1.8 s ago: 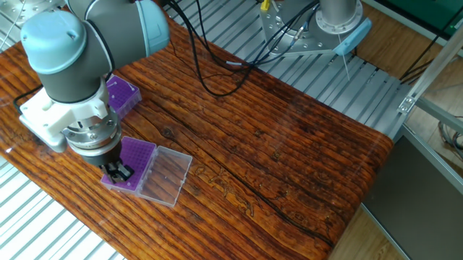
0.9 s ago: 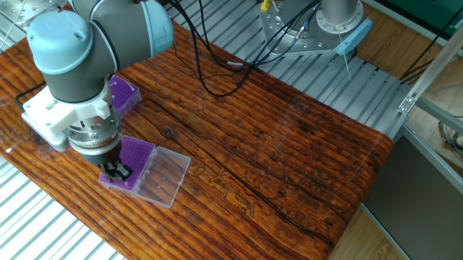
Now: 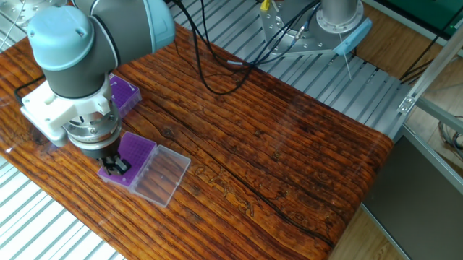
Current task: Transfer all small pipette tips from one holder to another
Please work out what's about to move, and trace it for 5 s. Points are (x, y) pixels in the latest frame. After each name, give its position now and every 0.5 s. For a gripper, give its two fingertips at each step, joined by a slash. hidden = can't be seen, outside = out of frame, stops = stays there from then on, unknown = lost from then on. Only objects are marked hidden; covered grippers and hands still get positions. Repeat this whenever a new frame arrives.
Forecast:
gripper: (112, 171)/(112, 170) (108, 163)/(108, 162) (106, 157)/(106, 157) (100, 149)/(100, 149) (94, 133)/(93, 133) (91, 120)/(91, 119) (91, 109)/(91, 109) (94, 102)/(94, 102) (98, 98)/(97, 98) (99, 95)/(99, 95) (100, 94)/(100, 94)

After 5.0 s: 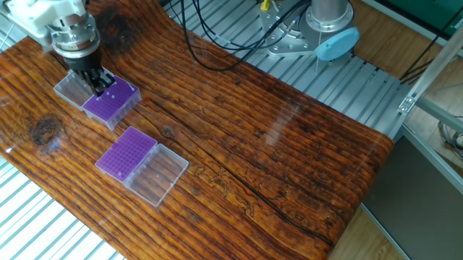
gripper: (100, 94)/(100, 94) (102, 95)/(102, 95) (102, 98)/(102, 97) (102, 101)/(102, 101) (104, 103)/(99, 100) (106, 103)/(99, 99) (106, 103)/(98, 99) (106, 111)/(99, 107) (108, 127)/(101, 123) (111, 146)/(105, 142) (113, 156)/(106, 153)

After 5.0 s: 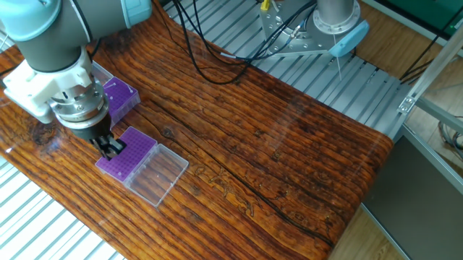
gripper: (113, 158)/(106, 154) (112, 160)/(107, 156) (106, 156)/(105, 156) (108, 159)/(107, 158) (116, 167)/(106, 161) (120, 174)/(108, 167) (122, 177)/(110, 171) (124, 179)/(113, 174) stops

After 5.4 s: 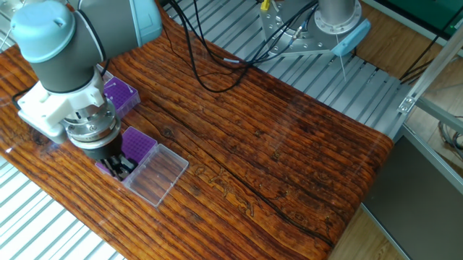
gripper: (124, 178)/(116, 173) (124, 179)/(117, 174) (123, 177)/(116, 173) (121, 176)/(120, 176) (114, 173)/(114, 172) (112, 174)/(112, 174) (108, 171)/(108, 171) (102, 165)/(102, 165) (93, 153)/(92, 153) (86, 136)/(85, 135) (86, 125)/(85, 124)

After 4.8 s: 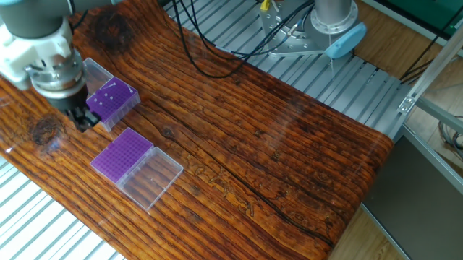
gripper: (85, 128)/(84, 128) (89, 119)/(89, 118) (93, 112)/(93, 112) (94, 111)/(94, 111) (94, 113)/(94, 112) (94, 112)/(94, 111) (98, 107)/(98, 107) (101, 106)/(101, 105) stops

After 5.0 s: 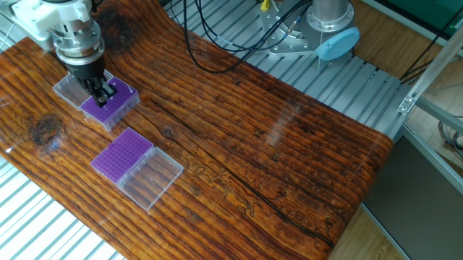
gripper: (103, 105)/(102, 105) (102, 106)/(102, 105) (101, 106)/(101, 106) (101, 107)/(101, 107) (100, 109)/(100, 109) (100, 112)/(99, 112) (98, 115)/(98, 115) (97, 113)/(97, 113) (98, 108)/(98, 108) (101, 103)/(101, 103) (103, 103)/(103, 103)

